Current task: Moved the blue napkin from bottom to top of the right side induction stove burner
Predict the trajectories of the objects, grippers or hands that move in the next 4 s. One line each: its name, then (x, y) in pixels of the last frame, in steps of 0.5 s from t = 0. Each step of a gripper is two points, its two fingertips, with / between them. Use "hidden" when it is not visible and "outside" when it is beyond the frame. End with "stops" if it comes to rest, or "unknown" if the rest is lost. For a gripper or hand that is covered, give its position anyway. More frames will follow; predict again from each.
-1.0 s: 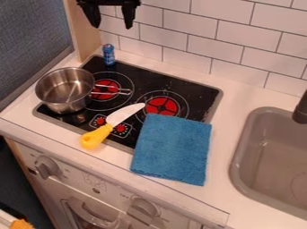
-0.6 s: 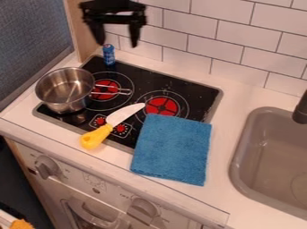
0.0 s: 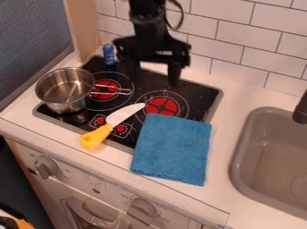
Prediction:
blue napkin: (172, 149) (172, 149) (172, 149) (175, 143) (180, 132) (188, 113) (197, 95) (197, 94) (194, 96)
black robot gripper: (134, 79)/(172, 86) (148, 120)/(184, 130) (146, 139)/(181, 151) (151, 134)/(184, 145) (159, 124)/(191, 134) (171, 104)/(202, 114) (184, 85)/(213, 95) (185, 83)/(213, 93) (181, 82)/(210, 91)

